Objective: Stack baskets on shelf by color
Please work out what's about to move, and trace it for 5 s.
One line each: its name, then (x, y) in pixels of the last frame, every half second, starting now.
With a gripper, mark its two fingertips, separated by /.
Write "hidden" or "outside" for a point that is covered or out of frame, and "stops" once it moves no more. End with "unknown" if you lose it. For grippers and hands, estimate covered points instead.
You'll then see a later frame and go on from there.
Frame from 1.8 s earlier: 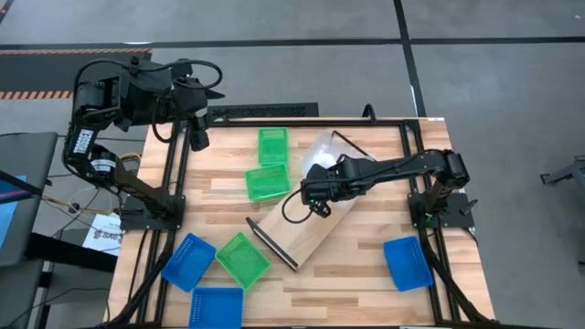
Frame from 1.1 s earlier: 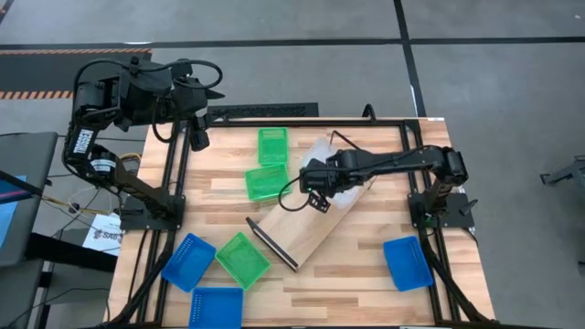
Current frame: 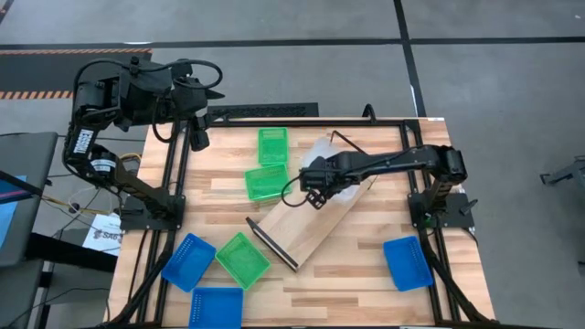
blue plastic basket: (408, 263) (408, 263) (408, 263) (408, 263) (408, 263) (408, 263) (408, 263) (408, 263) (409, 263) (401, 263) (349, 253)
robot's right gripper: (326, 187)/(331, 182) (330, 187)/(336, 184) (335, 186)/(341, 183) (333, 187)/(339, 183) (325, 180)/(337, 171) (335, 212)/(347, 205) (385, 258)/(401, 256) (388, 267)/(403, 264) (385, 265)/(398, 262) (386, 268)/(387, 268) (335, 247)/(335, 247)

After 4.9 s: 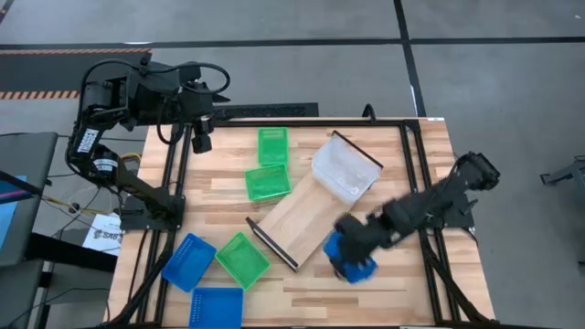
blue plastic basket: (350, 255) (339, 237) (328, 220) (317, 202) stops
green plastic basket: (268, 182) (268, 182) (268, 182) (268, 182) (268, 182) (268, 182) (268, 182) (268, 182) (268, 183) (267, 181) (264, 171)
robot's right gripper: (344, 258)/(344, 258) (312, 213)/(313, 213) (307, 214)/(307, 214) (303, 215)/(306, 213) (299, 212)/(301, 209) (276, 183)/(279, 176) (262, 192)/(263, 179) (266, 201)/(265, 188) stops

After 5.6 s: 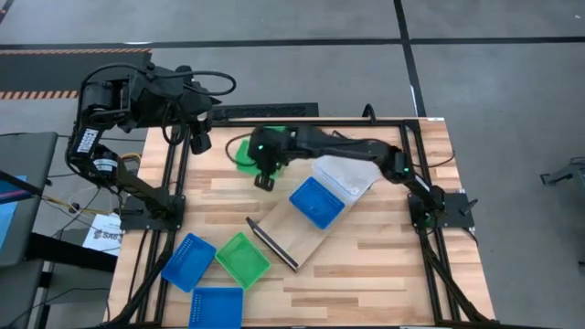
green plastic basket: (260, 159) (276, 196) (292, 232) (291, 232) (291, 231) (288, 234) (279, 243) stops
robot's left gripper: (220, 104)/(224, 117) (221, 104)/(225, 118) (223, 108)/(226, 122) (224, 107)/(228, 120) (224, 107)/(228, 120) (224, 107)/(228, 120) (225, 122)/(227, 135) (222, 203)/(222, 203) (226, 249)/(226, 249) (247, 263)/(247, 263) (258, 254)/(258, 254)
robot's right gripper: (256, 170)/(256, 170) (284, 202)/(284, 202) (283, 230)/(283, 230) (282, 235)/(282, 234) (282, 233)/(283, 232) (280, 235)/(284, 230) (281, 230)/(286, 223) (307, 224)/(312, 218) stops

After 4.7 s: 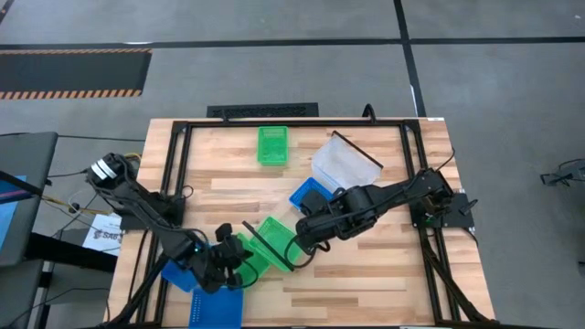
robot's left gripper: (252, 254)/(252, 254) (260, 250)/(260, 250) (266, 242)/(266, 242) stops
robot's right gripper: (310, 224)/(315, 218) (311, 229)/(316, 223) (311, 228)/(316, 222) (310, 261)/(315, 255) (312, 267)/(316, 262) (309, 263)/(312, 259) (320, 244)/(320, 244) (313, 251)/(313, 251) (306, 258)/(306, 258) (308, 256)/(308, 256) (314, 248)/(314, 247)

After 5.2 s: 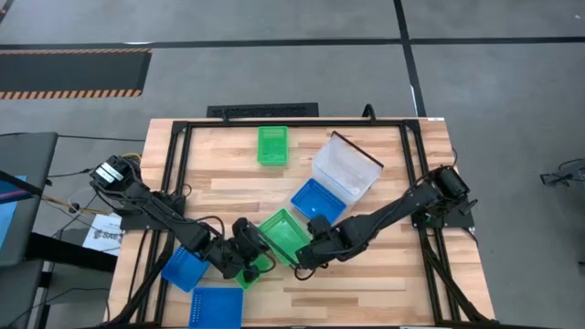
robot's left gripper: (268, 249)/(268, 249) (273, 265)/(273, 265) (277, 262)/(277, 262) (280, 255)/(280, 255) (270, 263)/(270, 263) (251, 245)/(251, 245) (250, 239)/(250, 239) (250, 237)/(250, 237) stops
robot's right gripper: (313, 248)/(313, 248) (309, 250)/(310, 250) (308, 249)/(308, 249) (308, 249)/(308, 249) (306, 243)/(306, 242) (298, 229)/(298, 228) (302, 229)/(302, 229) (306, 226)/(306, 226) (300, 235)/(300, 234) (311, 232)/(311, 232) (316, 231)/(316, 231)

